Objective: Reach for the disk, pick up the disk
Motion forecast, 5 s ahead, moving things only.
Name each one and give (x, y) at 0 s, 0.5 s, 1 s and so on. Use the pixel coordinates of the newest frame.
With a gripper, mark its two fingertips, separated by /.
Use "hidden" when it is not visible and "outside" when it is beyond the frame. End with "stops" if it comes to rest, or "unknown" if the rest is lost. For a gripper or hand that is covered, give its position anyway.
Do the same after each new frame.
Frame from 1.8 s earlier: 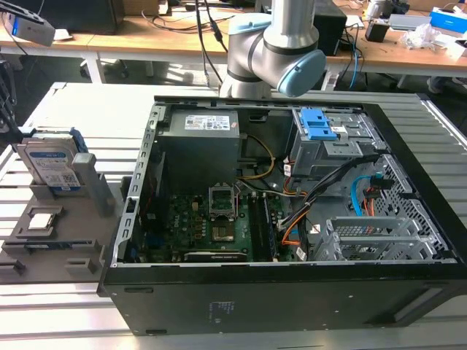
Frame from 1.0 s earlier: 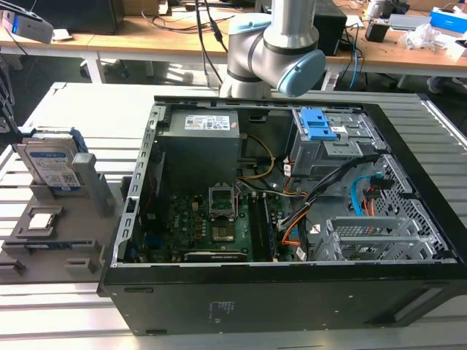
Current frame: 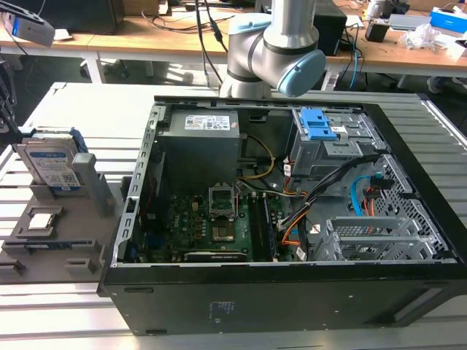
black two-finger gripper: (18, 141)/(3, 150) (19, 140)/(4, 150) (20, 138)/(6, 150) (21, 137)/(7, 149) (23, 135)/(8, 149) (25, 132)/(11, 145) (29, 126)/(15, 140) (31, 122)/(18, 136) (33, 120)/(21, 135) (34, 120)/(23, 135) (35, 122)/(24, 137)

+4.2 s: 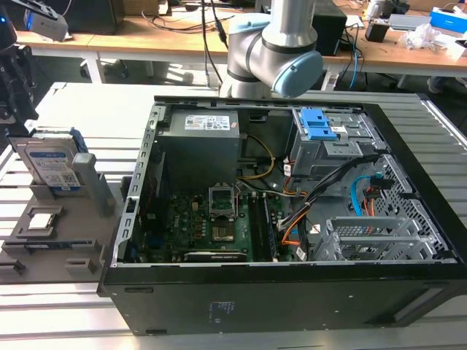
black two-finger gripper: (34, 119)/(22, 134) (35, 121)/(23, 136) (36, 123)/(24, 138) (37, 125)/(25, 139) (38, 126)/(27, 140) (38, 127)/(27, 141) (39, 127)/(28, 141) (39, 128)/(28, 142) (40, 131)/(30, 145) (42, 136)/(32, 150) (43, 139)/(35, 154)

